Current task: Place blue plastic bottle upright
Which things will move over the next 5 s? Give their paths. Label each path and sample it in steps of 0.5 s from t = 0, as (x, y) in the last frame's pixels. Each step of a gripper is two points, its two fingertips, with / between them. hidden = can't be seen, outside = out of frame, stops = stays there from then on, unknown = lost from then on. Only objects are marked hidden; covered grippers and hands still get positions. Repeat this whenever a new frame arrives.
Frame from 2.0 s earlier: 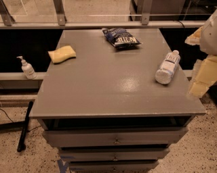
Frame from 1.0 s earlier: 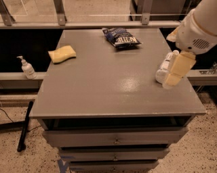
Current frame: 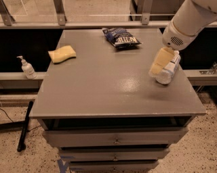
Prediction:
robot gripper: (151, 75)/(163, 39) (146, 68)/(165, 38) (144, 61)/(174, 39) (146, 56)/(186, 44) (148, 56)/(192, 49) (148, 57)/(193, 55) (145, 58)/(189, 59) (147, 59)/(192, 64) (150, 59)/(194, 67) (155, 60)/(188, 67) (161, 61)/(180, 65)

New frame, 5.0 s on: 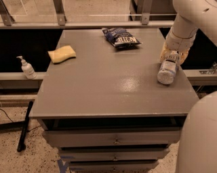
clear plastic water bottle: (170, 66) (165, 63) (156, 57) (152, 47) (160, 37) (163, 33) (165, 34) (154, 38) (147, 46) (142, 51) (144, 50)
robot gripper: (161, 61)/(180, 65) (155, 56)/(174, 58) (146, 50)/(165, 51) (143, 40)/(157, 39) (153, 28)/(161, 24) (156, 25)/(164, 21) (160, 26)/(168, 22) (147, 33)/(156, 24) (139, 46)/(148, 31) (134, 54)/(143, 36) (136, 51)/(146, 34)

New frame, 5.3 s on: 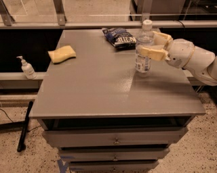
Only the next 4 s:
clear plastic water bottle: (144, 48) (146, 48) (144, 48) (143, 52) (143, 54) stops
robot gripper: (138, 49)/(149, 32) (138, 48)/(150, 33) (137, 47)/(149, 33) (136, 51)/(148, 37) (136, 53)/(148, 39) (136, 54)/(148, 40) (137, 58)/(152, 40) (140, 64)/(158, 38) (143, 69)/(164, 37)

